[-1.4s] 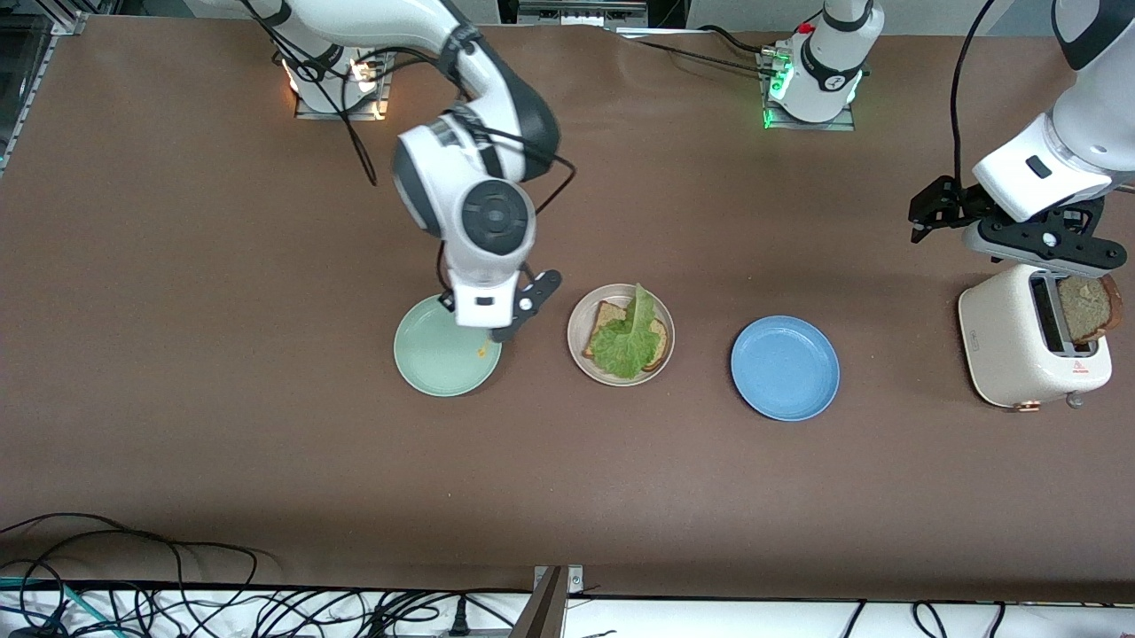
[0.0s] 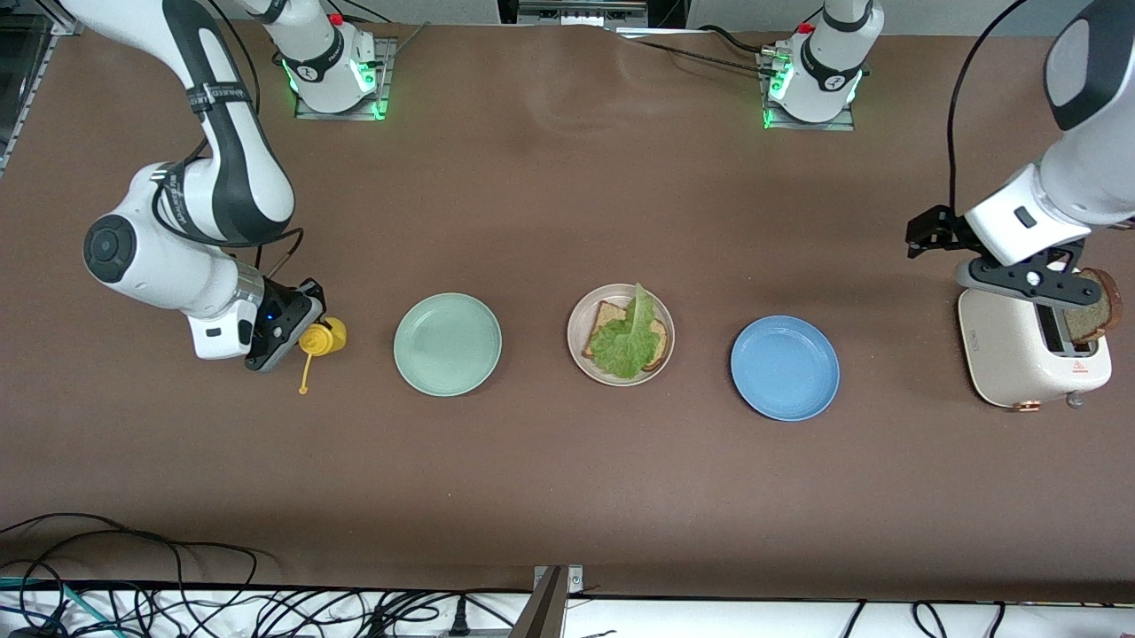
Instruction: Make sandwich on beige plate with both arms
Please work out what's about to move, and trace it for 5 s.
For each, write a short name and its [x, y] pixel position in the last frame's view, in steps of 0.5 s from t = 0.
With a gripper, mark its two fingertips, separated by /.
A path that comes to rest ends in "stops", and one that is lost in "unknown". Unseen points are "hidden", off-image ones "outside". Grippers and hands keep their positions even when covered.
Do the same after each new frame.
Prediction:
yellow mustard bottle: [323, 337] [340, 349] [344, 352] [345, 355] [346, 354] [343, 347] [338, 342] stops
brown bread slice: [1085, 308] [1085, 308] [1085, 308] [1085, 308] [1085, 308] [1089, 306] [1097, 304] [1068, 303] [1004, 301] [828, 281] [682, 262]
robot's left gripper: [914, 251]/[981, 267] [955, 247]/[1023, 256] [1013, 257]/[1079, 258] [1073, 279]/outside [1074, 285]/[1130, 290] [1083, 287]/[1105, 288] [1116, 287]/[1123, 287] outside [1033, 275]/[1038, 277] [846, 257]/[850, 260] [706, 247]/[709, 250]
robot's right gripper: [320, 332]/[324, 327] [341, 344]/[345, 339] [342, 346]/[345, 342] [342, 350]/[346, 346] [340, 355]/[350, 343] [326, 362]/[357, 326] [307, 345]/[339, 309] [281, 336]/[314, 301] [251, 310]/[292, 283] [239, 266]/[295, 257] [202, 222]/[267, 230]

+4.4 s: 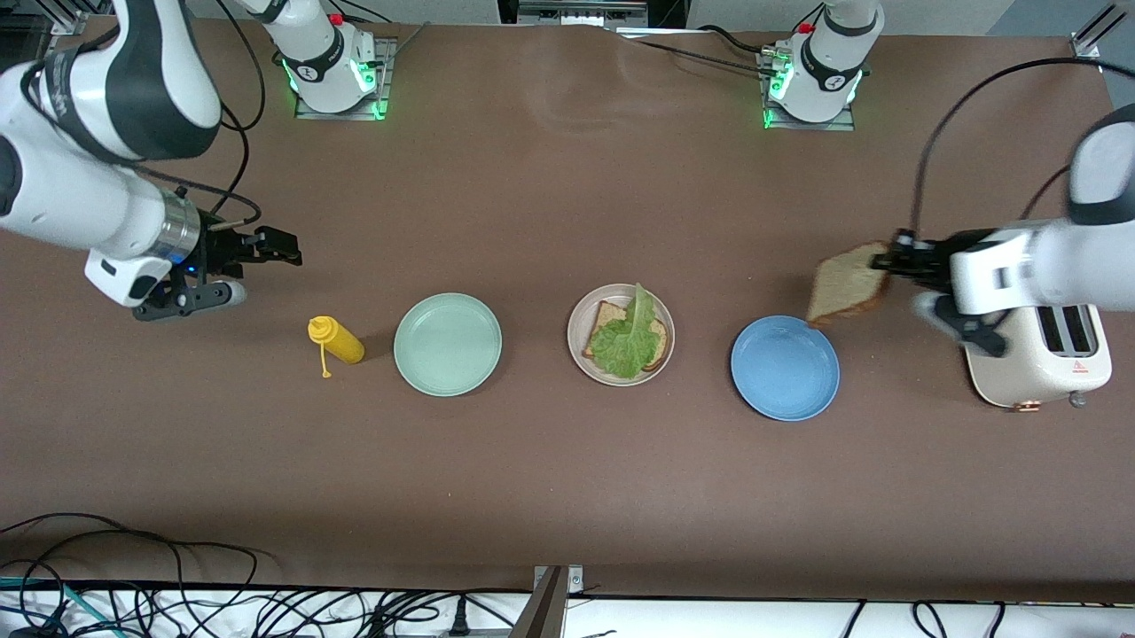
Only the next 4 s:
brown bread slice: [849, 284] [704, 265] [655, 282] [627, 303] [620, 309] [627, 321] [634, 324] stops
robot's left gripper: [876, 261]/[880, 264] [714, 243]/[717, 246] [653, 272]/[656, 275] [652, 293]/[654, 296] [648, 299]/[649, 302] [656, 311]/[665, 325] [675, 323]/[694, 350] [708, 322]/[743, 350] [773, 287]/[828, 312]
robot's right gripper: [241, 273]/[295, 260] [212, 225]/[275, 231] [141, 222]/[205, 237] [151, 217]/[216, 231] [171, 216]/[237, 227] [174, 222]/[240, 232] [164, 233]/[229, 245] stops

